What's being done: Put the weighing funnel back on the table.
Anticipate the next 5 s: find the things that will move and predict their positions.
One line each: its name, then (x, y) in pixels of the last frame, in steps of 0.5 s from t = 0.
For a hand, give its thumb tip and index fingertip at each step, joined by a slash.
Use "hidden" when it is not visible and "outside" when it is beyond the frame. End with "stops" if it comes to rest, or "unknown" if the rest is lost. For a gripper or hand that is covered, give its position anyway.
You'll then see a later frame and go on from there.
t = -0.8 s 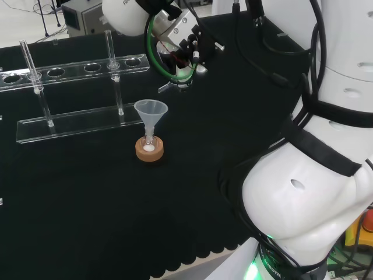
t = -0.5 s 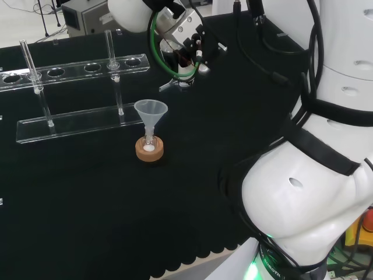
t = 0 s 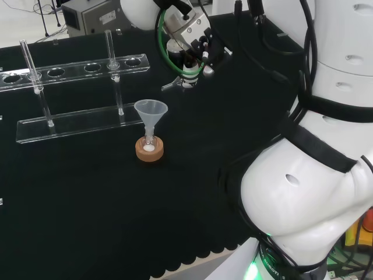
clear glass weighing funnel: (179, 83) (182, 88) (183, 93) (183, 99) (182, 106) (180, 111) (177, 113) (176, 115) (176, 116) (175, 118) (179, 118)
robot hand: (186, 86)/(188, 79) (189, 92)/(191, 84) (190, 97)/(192, 89) (190, 103)/(192, 95) (189, 110)/(191, 102) (187, 116)/(189, 107) (185, 118)/(188, 110) (184, 120)/(187, 111) stops

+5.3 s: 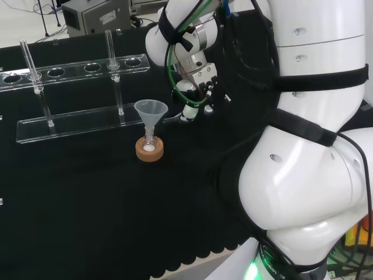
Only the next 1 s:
robot hand: (184, 120)/(189, 113) (185, 115)/(193, 109) (189, 101)/(199, 96)

